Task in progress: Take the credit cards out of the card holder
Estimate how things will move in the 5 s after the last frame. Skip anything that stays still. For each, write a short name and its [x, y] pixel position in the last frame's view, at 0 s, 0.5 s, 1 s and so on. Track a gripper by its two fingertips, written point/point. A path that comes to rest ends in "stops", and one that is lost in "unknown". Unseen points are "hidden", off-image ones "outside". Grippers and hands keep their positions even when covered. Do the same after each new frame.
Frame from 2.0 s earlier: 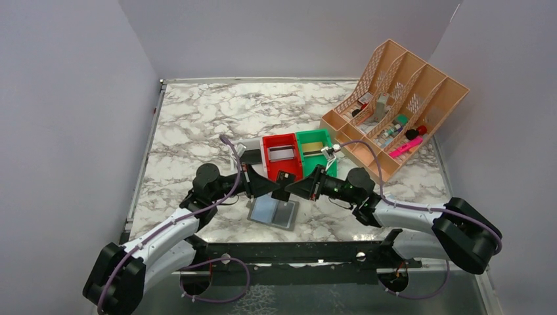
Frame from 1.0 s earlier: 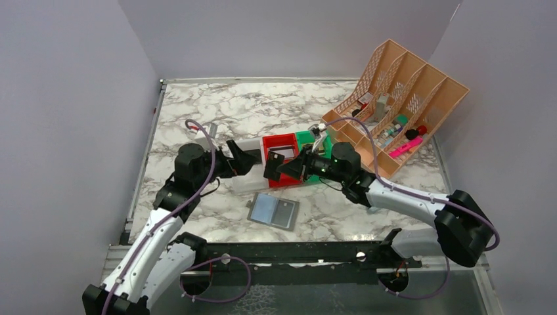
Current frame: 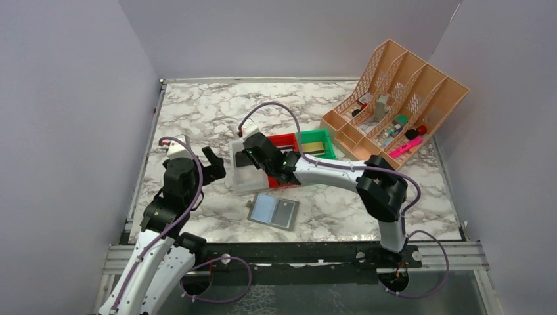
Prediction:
robot's left gripper: [196, 167]/[221, 159] [190, 169]/[215, 160] [190, 170]/[215, 161] [189, 170]/[214, 161] [189, 170]/[214, 161] [195, 169]/[220, 161] [234, 183]/[252, 180] [247, 205]/[262, 204] [251, 205]/[260, 204] [250, 208]/[262, 208] [256, 210]/[261, 210]
robot's right gripper: [255, 151]/[255, 151] [254, 148]/[254, 148] [254, 150]/[256, 148] [252, 153]/[257, 147] [251, 154]/[257, 146] [260, 154]/[271, 149] [287, 197]/[297, 197] [287, 204]/[294, 205] [286, 208]/[293, 208] [287, 211]/[294, 211] [283, 206]/[288, 206]

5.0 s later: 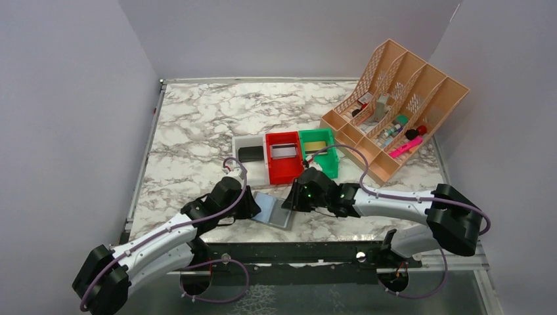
grey card holder: [272, 211] [272, 211] [274, 211] [278, 210] [282, 209] stops
robot's left gripper: [256, 210]/[261, 210] [251, 210]/[265, 209] [255, 210]/[264, 210] [260, 215]/[267, 215] [264, 218]/[272, 218] [267, 220]/[275, 220] [258, 211]/[267, 210] [273, 208]/[282, 209] [275, 214]/[284, 215] [268, 216]/[275, 217] [270, 217]/[272, 217]

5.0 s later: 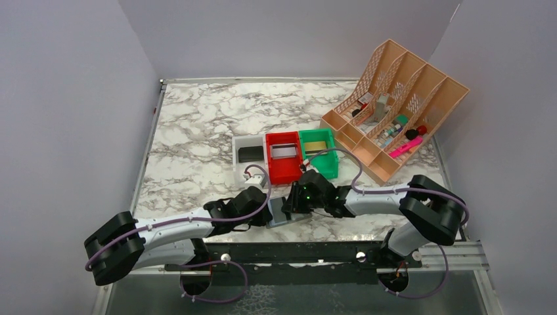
black credit card: [279, 210] [280, 210] [281, 210] [282, 209] [283, 209] [284, 209] [285, 210] [285, 210] [285, 210] [287, 207] [293, 202]
robot's right gripper: [283, 208]/[287, 208] [287, 208]/[287, 208] [287, 207]/[287, 207] [287, 208]/[287, 208] [287, 208]/[287, 208] [291, 207]/[291, 207] [289, 209]/[290, 209] [290, 209]/[292, 210] [290, 210]/[290, 210] [291, 208]/[291, 208] [297, 200]/[297, 200]

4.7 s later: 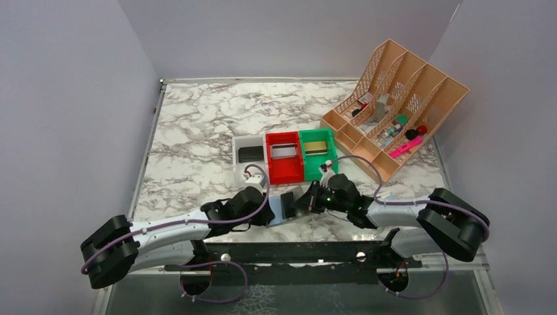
black credit card: [289, 205] [296, 200] [302, 195] [298, 186] [273, 157] [256, 155] [251, 155] hidden hidden hidden hidden
robot's left gripper: [270, 215]/[275, 216] [268, 202]/[279, 204] [232, 177]/[259, 178] [201, 170]/[228, 165] [200, 170]/[227, 165] [192, 169]/[219, 162] [182, 169]/[209, 158] stops
robot's right gripper: [292, 205]/[292, 205] [301, 197]/[301, 197] [307, 196]/[307, 196] [307, 190]/[307, 190] [273, 155]/[273, 155] [257, 144]/[257, 144] [254, 143]/[254, 143] [252, 148]/[252, 148] [252, 147]/[253, 145] [251, 149]/[252, 146] [245, 154]/[248, 148]

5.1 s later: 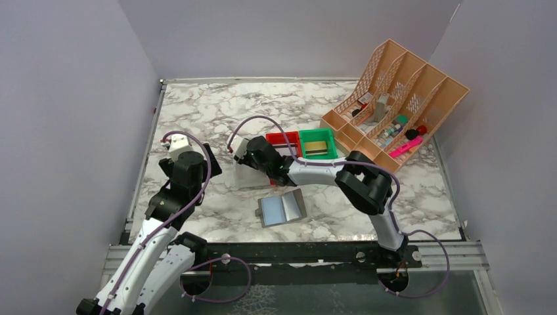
grey card holder: [282, 209] [282, 209] [282, 209] [282, 209] [283, 209] [287, 208] [290, 208] [295, 207] stops
robot's left gripper: [185, 168]/[211, 159] [188, 169]/[214, 160] [197, 168]/[224, 162] [202, 168]/[228, 164] [203, 168]/[229, 164] [204, 169]/[230, 165] [205, 169]/[231, 166] [206, 170]/[231, 166] [205, 171]/[231, 167] [201, 168]/[227, 163] [198, 167]/[224, 161]
robot's right gripper: [245, 154]/[249, 148] [265, 149]/[273, 144] [291, 198]/[299, 196] [266, 214]/[279, 210] [265, 216]/[284, 209] [264, 213]/[276, 209] [277, 213]/[292, 210] [264, 191]/[286, 182] [320, 187]/[344, 184] [328, 156]/[355, 155] [333, 170]/[355, 167]

